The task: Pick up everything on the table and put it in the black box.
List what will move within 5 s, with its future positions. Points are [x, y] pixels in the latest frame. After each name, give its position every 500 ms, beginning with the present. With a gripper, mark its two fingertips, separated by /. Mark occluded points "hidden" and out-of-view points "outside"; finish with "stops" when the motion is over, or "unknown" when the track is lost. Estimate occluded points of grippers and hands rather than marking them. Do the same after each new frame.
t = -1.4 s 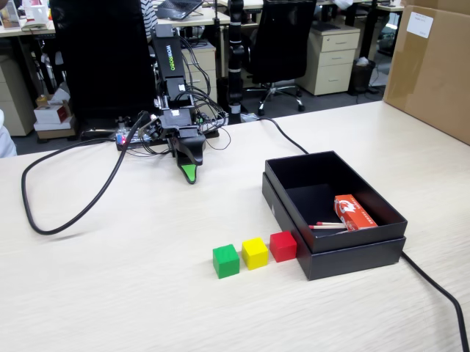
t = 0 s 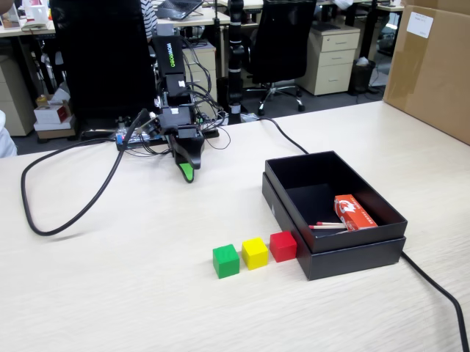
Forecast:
green cube: [226, 261] [226, 261] [226, 261] [225, 250] [223, 232] [222, 213] [269, 167] [302, 171] [303, 198] stops
black robot gripper: [189, 181]/[197, 168] [198, 195]/[209, 189] [206, 208]/[221, 210] [211, 213]/[227, 219] [214, 212]/[228, 219] [217, 211]/[229, 219] [265, 172]/[281, 176] [297, 173]/[313, 177] [298, 191]/[327, 192] [270, 157]/[291, 152] [249, 213]/[267, 220]

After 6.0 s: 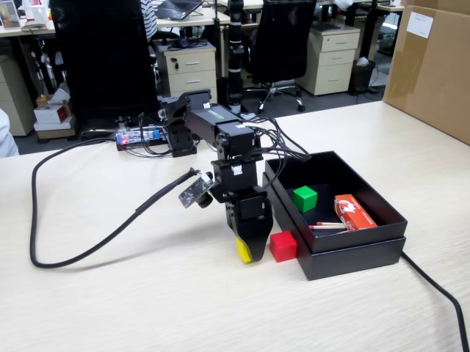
yellow cube: [249, 247] [269, 225] [288, 202] [304, 184] stops
red cube: [283, 246] [283, 246] [283, 246] [283, 246] [283, 246] [283, 246] [282, 245] [280, 240] [284, 177] [312, 147] [320, 180]
black robot gripper: [247, 252]/[256, 260] [265, 227]/[278, 235] [283, 202]/[299, 209] [296, 186]/[315, 192] [286, 202]/[305, 210] [277, 218]/[295, 228] [269, 232]/[286, 244] [271, 242]/[283, 251] [273, 181]/[287, 188] [304, 150]/[320, 155] [314, 181]/[328, 186]

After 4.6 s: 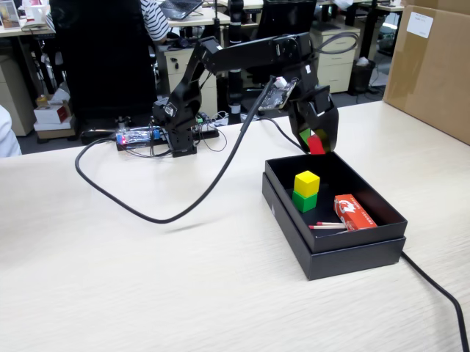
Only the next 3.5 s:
red cube: [319, 143] [320, 189] [323, 194] stops
black robot gripper: [311, 147]/[328, 150] [314, 190]/[328, 195] [303, 140]/[334, 126] [223, 126]/[235, 108] [192, 153]/[195, 144] [191, 165]/[194, 158] [191, 177]/[192, 172] [191, 184]/[191, 181]

